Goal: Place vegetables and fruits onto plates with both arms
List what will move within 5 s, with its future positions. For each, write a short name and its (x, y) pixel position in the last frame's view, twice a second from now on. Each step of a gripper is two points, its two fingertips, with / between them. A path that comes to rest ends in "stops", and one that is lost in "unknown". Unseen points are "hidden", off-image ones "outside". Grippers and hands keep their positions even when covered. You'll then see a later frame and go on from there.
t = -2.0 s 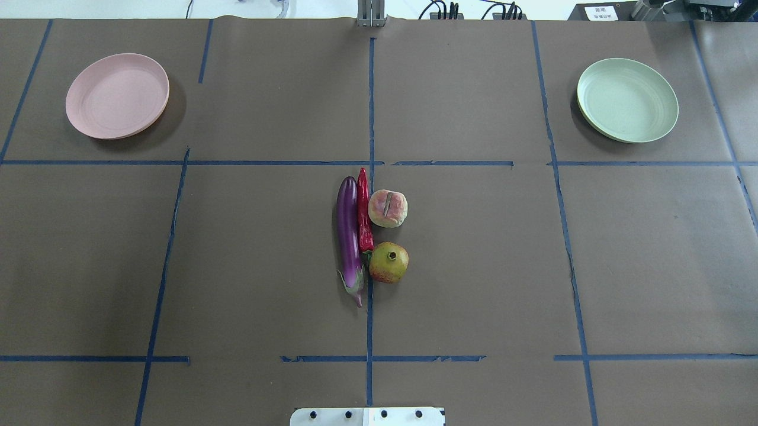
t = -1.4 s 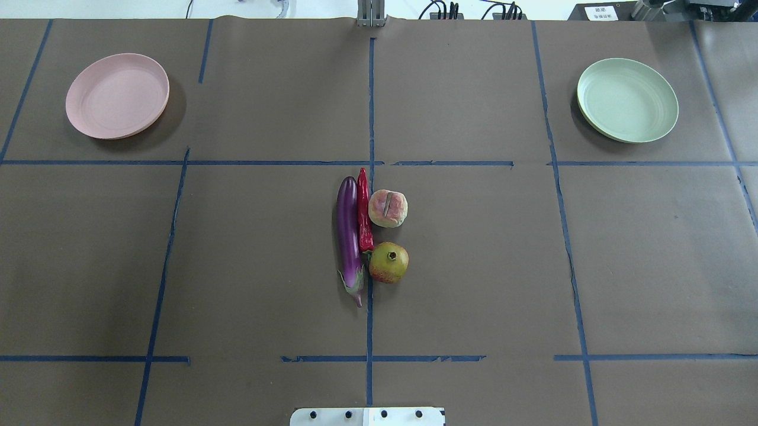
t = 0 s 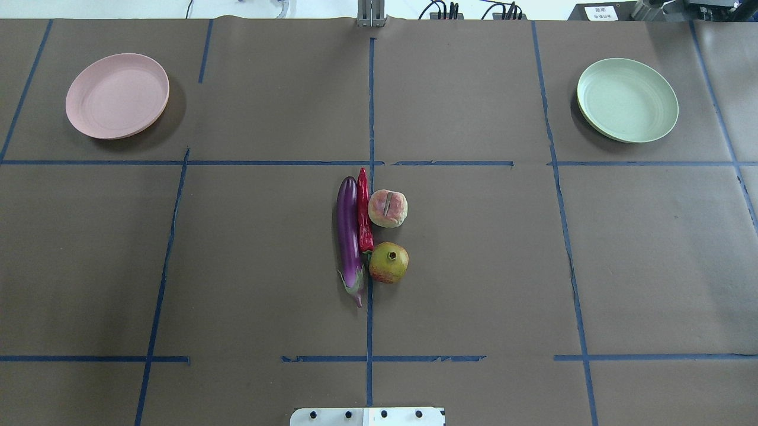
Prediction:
green-red pomegranate: (388, 263) (388, 263) (388, 263) (388, 263) (388, 263) (388, 263) (388, 263) (409, 262) (463, 243) (528, 188) (593, 137)
robot's left gripper: outside outside outside outside outside outside outside outside outside outside (95, 183)/(129, 178)
robot's right gripper: outside (700, 175)/(740, 170) (550, 162)/(595, 166) (408, 209)/(456, 221) (363, 229)/(409, 241) (369, 247)/(413, 256) (372, 259)/(413, 267) (388, 257)/(424, 265) (445, 236)/(485, 244) (529, 160)/(569, 159) (605, 108)/(642, 101)

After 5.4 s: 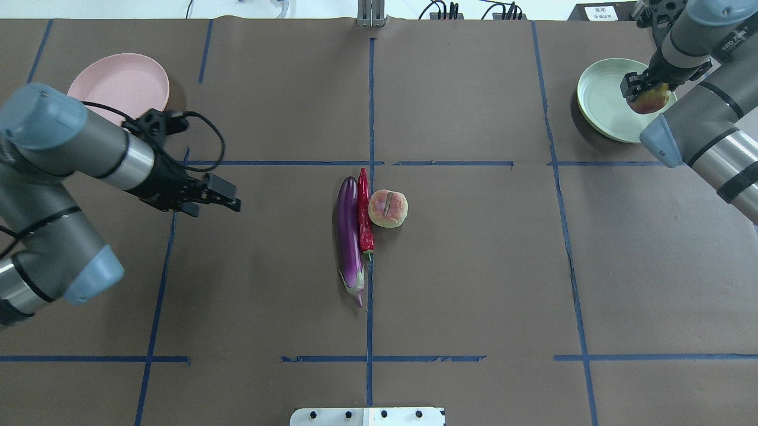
purple eggplant: (349, 238) (349, 238) (349, 238) (347, 236) (317, 214) (227, 153) (137, 91) (112, 72) (117, 79) stops
green-red pomegranate: (648, 93) (639, 90) (623, 73) stops
robot's left gripper: (199, 212)/(237, 207) (287, 242)/(330, 240) (319, 268)/(364, 268) (337, 269)/(375, 269) (321, 248)/(337, 247) (214, 179)/(231, 177) (129, 123)/(143, 125) (102, 100)/(116, 102) (92, 91)/(128, 97) (94, 84)/(136, 91) (96, 82)/(138, 88)
robot's right gripper: (630, 99)/(666, 90) (623, 94)/(659, 85) (601, 86)/(644, 76) (587, 84)/(631, 78) (579, 86)/(623, 83) (511, 129)/(555, 136) (447, 182)/(491, 196) (413, 209)/(458, 223) (389, 207)/(433, 220) (377, 202)/(420, 214) (371, 200)/(413, 212)

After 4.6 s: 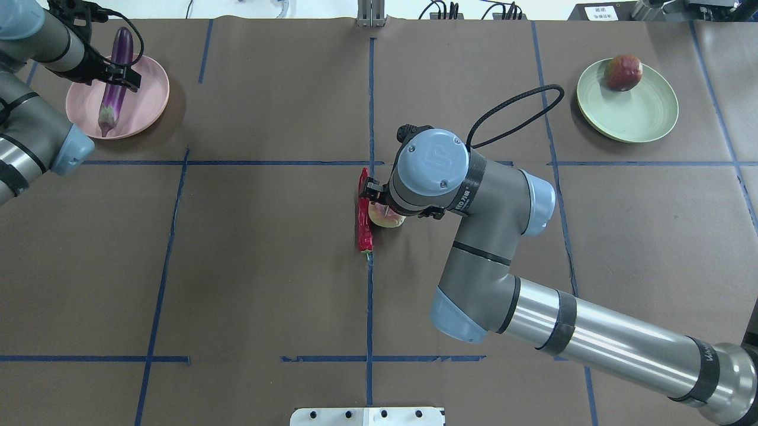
red chili pepper: (364, 213) (364, 213) (364, 213) (364, 213) (364, 213) (364, 213) (364, 213) (364, 213) (364, 213) (364, 213) (349, 180)
pale pink peach: (387, 208) (387, 208) (387, 208) (392, 205) (436, 182) (535, 133) (625, 97) (637, 95) (619, 97) (624, 107) (622, 110)
robot's left gripper: (94, 83)/(137, 90) (96, 82)/(138, 88) (97, 80)/(139, 87) (129, 98)/(169, 99) (192, 132)/(231, 125) (262, 169)/(301, 160) (321, 203)/(363, 196) (336, 224)/(379, 218) (342, 248)/(385, 243) (354, 250)/(382, 247) (345, 207)/(357, 205)
robot's right gripper: (376, 202)/(419, 213) (370, 200)/(412, 211) (369, 200)/(410, 211) (371, 199)/(406, 208) (417, 172)/(453, 184) (518, 120)/(555, 124) (601, 98)/(640, 94) (621, 92)/(660, 86) (610, 91)/(656, 83) stops

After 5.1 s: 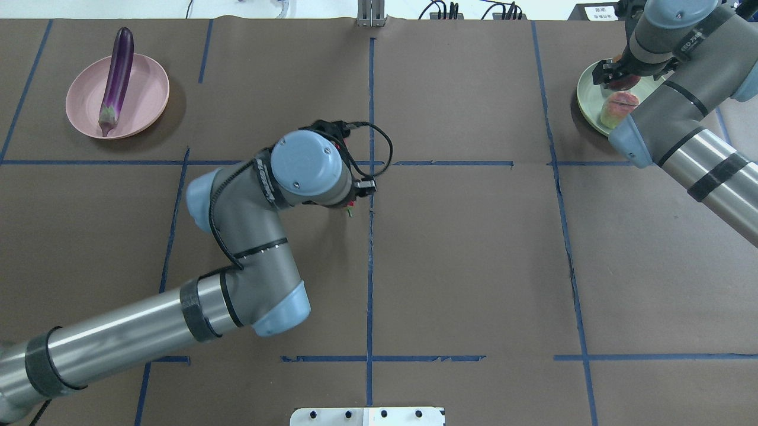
red chili pepper: (345, 169) (222, 86) (146, 64) (137, 79) (141, 86) stops
robot's left gripper: (328, 181)/(339, 179) (211, 115)/(223, 113) (126, 87)/(139, 90) (93, 97)/(128, 106) (30, 109)/(73, 123) outside outside outside outside outside outside
robot's right gripper: (604, 81)/(650, 73) (624, 52)/(671, 52) (661, 64)/(708, 68) (667, 72)/(715, 76) (695, 100)/(742, 106) outside outside outside outside outside outside

